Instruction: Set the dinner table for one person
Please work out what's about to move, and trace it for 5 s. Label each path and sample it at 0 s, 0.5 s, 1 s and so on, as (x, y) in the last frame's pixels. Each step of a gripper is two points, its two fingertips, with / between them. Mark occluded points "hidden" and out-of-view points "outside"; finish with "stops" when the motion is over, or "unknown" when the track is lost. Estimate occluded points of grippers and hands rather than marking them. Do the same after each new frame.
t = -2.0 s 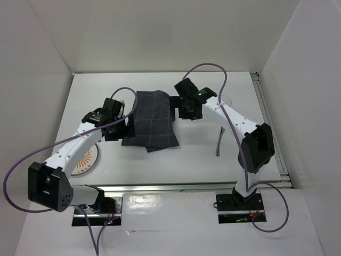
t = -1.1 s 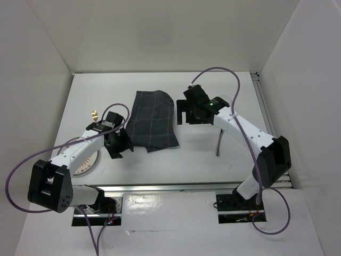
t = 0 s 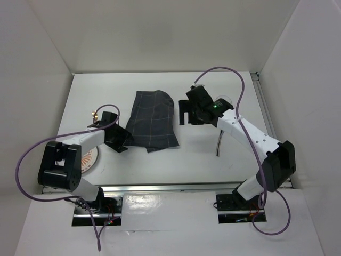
dark checked cloth placemat: (151, 121) (152, 121) (152, 118) (152, 118) (152, 113) (167, 88) (156, 123) (153, 130) stops
robot's left gripper: (127, 148)/(132, 139) (130, 138)/(130, 138) (128, 104)/(128, 104) (129, 105)/(129, 105) (130, 92)/(130, 92) (125, 78)/(125, 78) (120, 138)/(120, 138) (117, 141)/(117, 141) (117, 142)/(117, 142) (117, 142)/(117, 142) (115, 138)/(115, 138)
robot's right gripper: (182, 122)/(200, 121) (184, 131)/(202, 132) (169, 151)/(186, 148) (152, 152)/(166, 149) (166, 124)/(166, 124) (179, 74)/(179, 74) (192, 134)/(203, 133) (178, 141)/(187, 144) (180, 133)/(187, 138) (178, 133)/(182, 136) (177, 123)/(177, 123)

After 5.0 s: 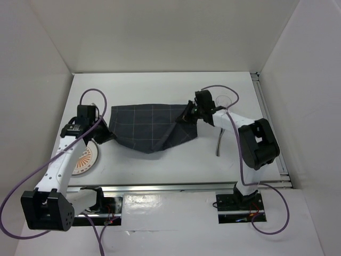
dark checked cloth placemat: (153, 127) (157, 74) (157, 99) (158, 123) (158, 123) (158, 123) (163, 121) (168, 120) stops
robot's left gripper: (114, 136)/(114, 136) (113, 66)/(113, 66) (117, 113)/(117, 113) (106, 122)/(117, 115) (120, 141)/(120, 141) (124, 142)/(124, 142) (130, 137)/(130, 137) (130, 134)/(130, 134) (128, 141)/(128, 141) (125, 145)/(125, 145) (122, 148)/(122, 148)
robot's right gripper: (177, 120)/(177, 120) (198, 44)/(198, 44) (200, 100)/(200, 100) (198, 111)/(209, 114) (190, 128)/(190, 128) (194, 139)/(194, 139) (197, 138)/(197, 138) (202, 140)/(202, 140) (202, 139)/(202, 139) stops

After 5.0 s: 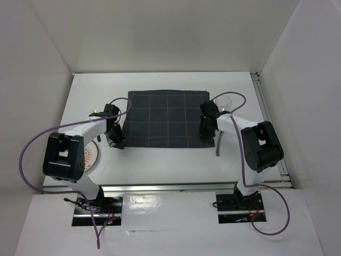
gold fork with dark handle: (96, 126) (96, 126) (96, 126) (96, 126) (96, 126) (96, 126) (96, 125) (104, 114) (130, 116) (137, 119) (138, 120)
robot's left gripper: (122, 148)/(122, 148) (125, 128)/(125, 128) (102, 127)/(109, 123) (77, 142)/(83, 132) (93, 130)/(100, 124) (93, 134)/(100, 129) (95, 133)/(100, 130) (105, 115)/(107, 114) (130, 120)/(133, 120) (136, 124)/(139, 124) (136, 126)/(139, 126)
robot's right gripper: (202, 137)/(202, 137) (197, 115)/(203, 117) (196, 114)/(207, 116) (193, 116)/(205, 118) (182, 122)/(193, 123) (182, 121)/(194, 123) (183, 121)/(195, 123) (185, 121)/(197, 123) (192, 114)/(204, 116) (196, 113)/(209, 116) (196, 113)/(209, 116)

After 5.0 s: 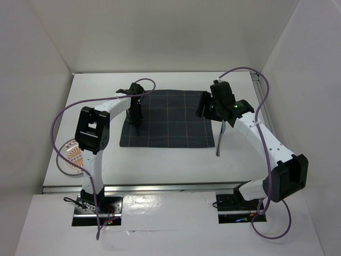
white plate with orange sunburst: (78, 156) (78, 156) (78, 156) (78, 156) (78, 156) (78, 156) (78, 156) (76, 158) (79, 155) (90, 141) (128, 123)
robot's left gripper: (136, 126)/(139, 126) (137, 124)/(139, 124) (136, 124)/(140, 124) (129, 102)/(135, 101) (103, 100)/(116, 94) (102, 103)/(114, 97) (101, 104)/(113, 98) (102, 104)/(114, 98) (104, 104)/(116, 98) (106, 97)/(117, 91) (107, 92)/(119, 86)
robot's right gripper: (197, 113)/(209, 116) (196, 114)/(209, 117) (195, 114)/(209, 117) (175, 120)/(189, 120) (121, 152)/(134, 148) (91, 154)/(103, 149) (88, 157)/(99, 153) (91, 158)/(95, 157) (97, 157)/(98, 157) (109, 136)/(110, 136) (151, 112)/(152, 113)

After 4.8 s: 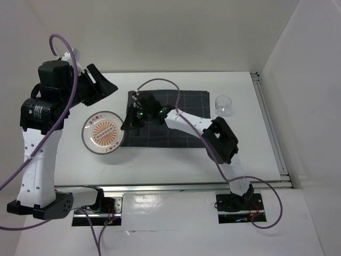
white plate with orange sunburst: (104, 132) (165, 108) (167, 114) (168, 117) (169, 119) stops
clear drinking glass: (223, 106) (223, 106) (223, 106) (223, 106) (223, 106) (223, 106) (223, 106) (223, 105) (213, 100) (204, 94) (199, 94)
robot's left gripper: (105, 93)/(117, 87) (109, 91)/(120, 85) (112, 90)/(123, 84) (113, 90)/(124, 85) (113, 91)/(124, 85) (114, 91)/(125, 86) (118, 94)/(128, 89) stops
robot's right gripper: (122, 128)/(123, 128) (180, 108)/(180, 109) (183, 115)/(184, 115) (184, 118)/(185, 119) (181, 116)/(188, 122) (184, 112)/(196, 120) (230, 93)/(241, 101) (227, 105)/(237, 112) (230, 108)/(231, 108) (218, 90)/(219, 90) (206, 94)/(206, 94)

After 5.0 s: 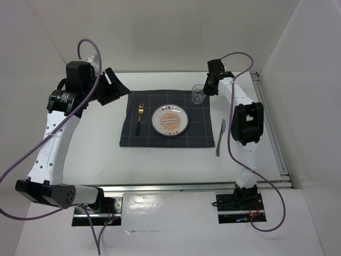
silver table knife: (221, 138) (221, 138) (221, 138) (221, 138) (221, 138) (220, 136) (220, 135) (220, 134) (211, 125) (203, 120) (200, 121)
robot's right gripper: (206, 94)/(207, 94) (202, 93)/(209, 95) (201, 81)/(217, 87) (220, 140)/(230, 145) (219, 142)/(225, 145) (217, 140)/(223, 143) (216, 139)/(222, 141) (220, 139)/(221, 140) (217, 127)/(219, 127) (202, 124)/(203, 125) (199, 126)/(201, 126)

